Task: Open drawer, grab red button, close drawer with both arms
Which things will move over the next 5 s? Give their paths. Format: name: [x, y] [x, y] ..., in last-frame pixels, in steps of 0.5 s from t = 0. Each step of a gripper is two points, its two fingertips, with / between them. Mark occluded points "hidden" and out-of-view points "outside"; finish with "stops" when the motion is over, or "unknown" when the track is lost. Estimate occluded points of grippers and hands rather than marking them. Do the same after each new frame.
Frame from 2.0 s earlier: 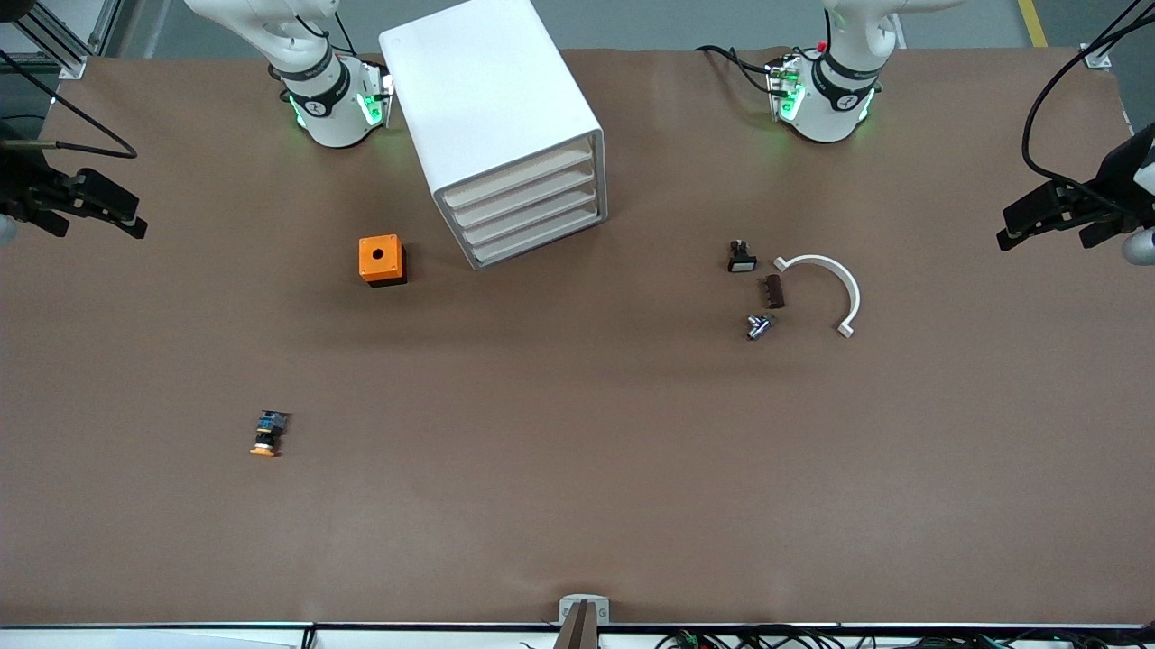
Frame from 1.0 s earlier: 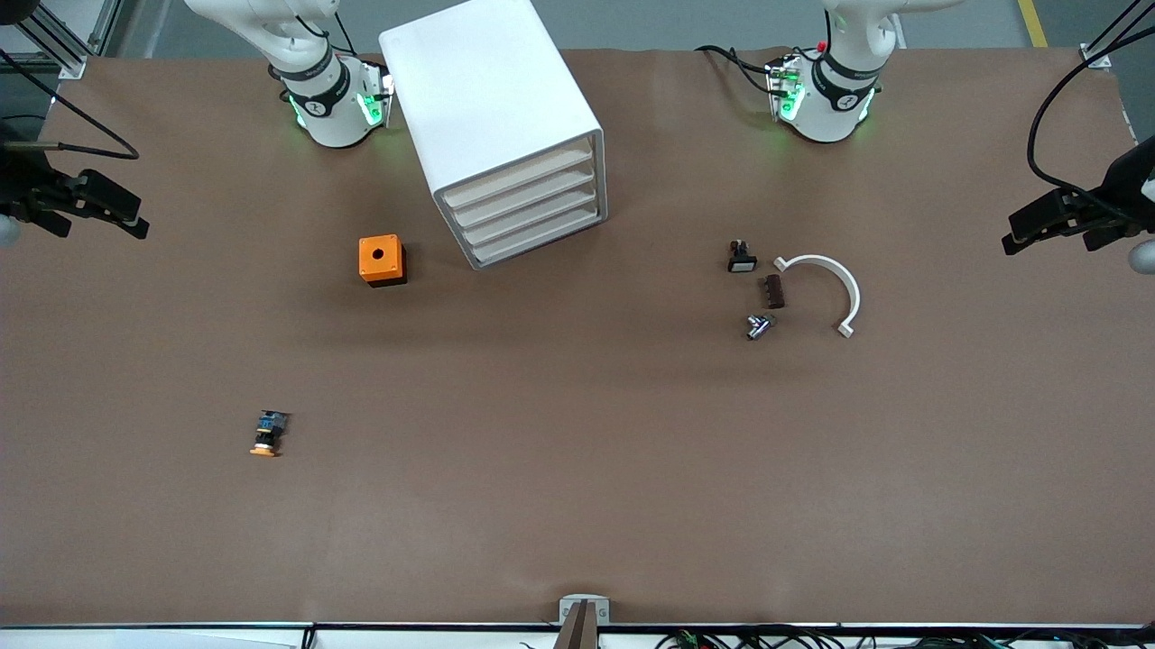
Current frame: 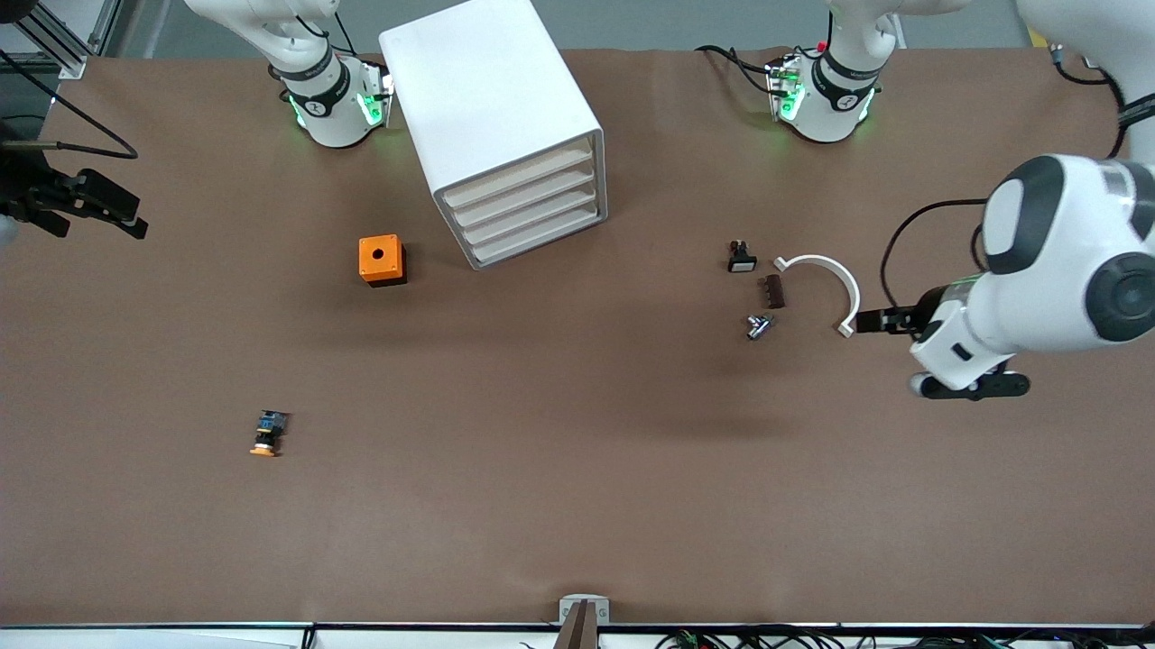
robot's left gripper: [861, 324]/[922, 321] [757, 351]/[807, 326] [678, 362]/[703, 312] [644, 334]/[652, 283] [614, 288]/[616, 247] [582, 235]/[584, 207] [578, 212]/[579, 191] [568, 196]/[569, 176] [564, 185]/[564, 172] stops
robot's right gripper: [69, 231]/[142, 233] [98, 259]/[166, 261] [135, 291]/[198, 295] [238, 265]/[292, 292] [341, 235]/[388, 272] [417, 204]/[459, 246] [434, 232]/[473, 273] stops

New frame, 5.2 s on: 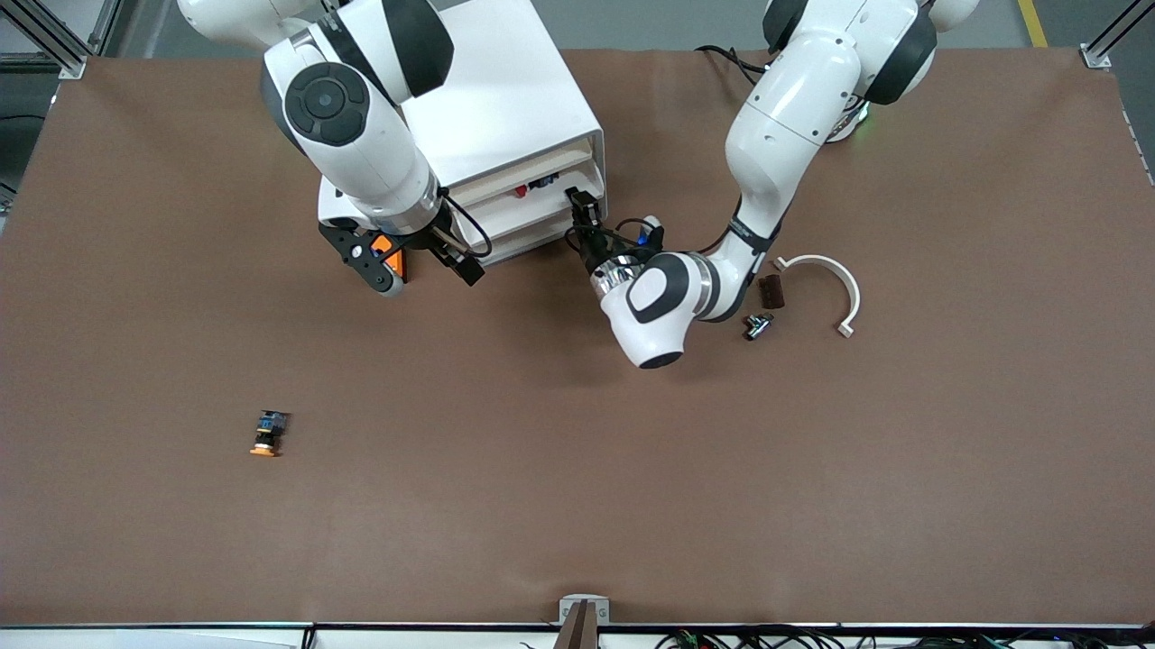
white drawer: [507, 160] [528, 203] [543, 237] [545, 240] [545, 240] [545, 240] [545, 240] [545, 240] [545, 240] [545, 240] [538, 225]
red push button: [536, 182] [555, 217] [572, 251] [570, 257] [567, 264] [564, 271] [484, 319] [382, 379] [324, 418] [322, 428] [327, 429]
robot's left gripper: [569, 191]/[569, 187] [591, 232]/[591, 228] [609, 262]/[609, 257] [607, 285]/[613, 258] [611, 324]/[634, 278] [627, 370]/[656, 326] [625, 399]/[662, 364] [610, 388]/[654, 361] [583, 367]/[628, 342] [563, 343]/[609, 321] [547, 311]/[592, 289]
robot's right gripper: [431, 236]/[471, 276] [470, 227]/[511, 265] [544, 203]/[579, 239] [561, 227]/[593, 262] [565, 242]/[585, 265] [568, 254]/[583, 270] [470, 323]/[491, 336] [364, 374]/[387, 382] [312, 411]/[335, 415] [310, 423]/[332, 425] [296, 422]/[342, 427]

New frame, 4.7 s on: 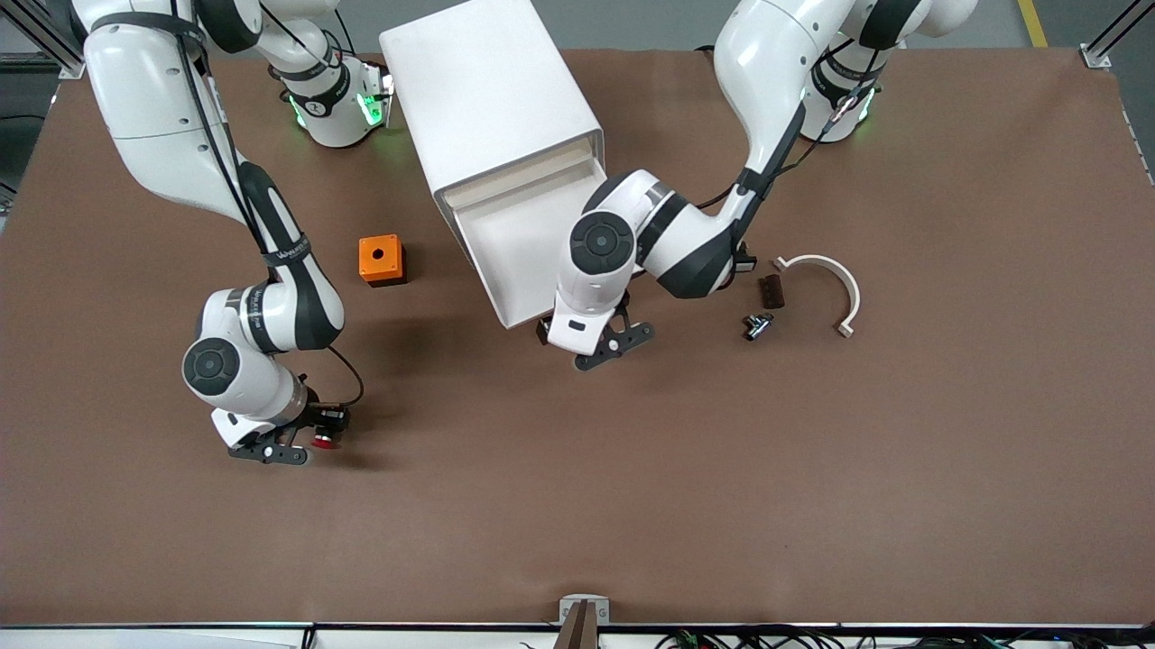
white drawer: [545, 240] [533, 216] [516, 179] [501, 148] [497, 138] stops
robot's left gripper: [557, 336]/[602, 314] [542, 296]/[586, 273] [524, 259]/[566, 236] [507, 238]/[549, 213] [499, 229]/[539, 203] [498, 230]/[539, 204] [510, 273]/[551, 242] [587, 260]/[640, 231] [802, 205]/[863, 189] [970, 205]/[1029, 194] [980, 229]/[1039, 222]
robot's right gripper: [311, 422]/[338, 425] [288, 418]/[337, 423] [214, 365]/[271, 368] [124, 318]/[186, 325] [105, 296]/[170, 302] [85, 289]/[155, 294] [94, 273]/[164, 278] [86, 251]/[157, 255] [116, 234]/[185, 235] [100, 227]/[168, 230] [98, 229]/[167, 231]

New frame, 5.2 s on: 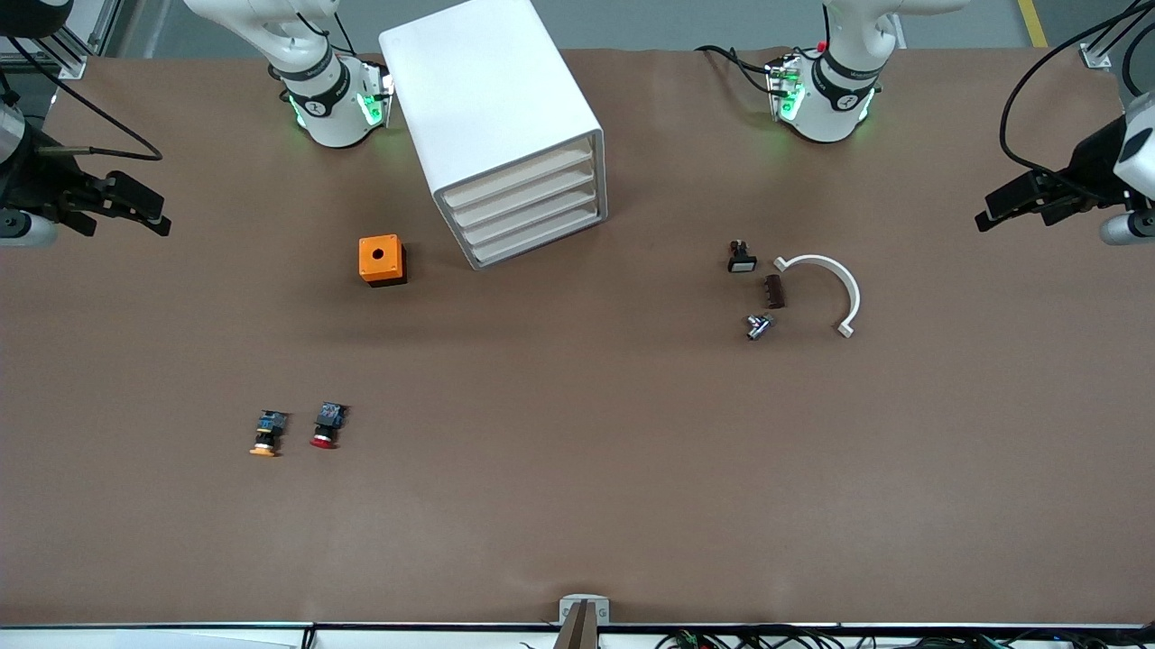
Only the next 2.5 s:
robot's left gripper: [980, 226]/[1041, 220] [967, 221]/[1034, 217] [996, 249]/[1071, 243] [987, 293]/[1059, 286] stops

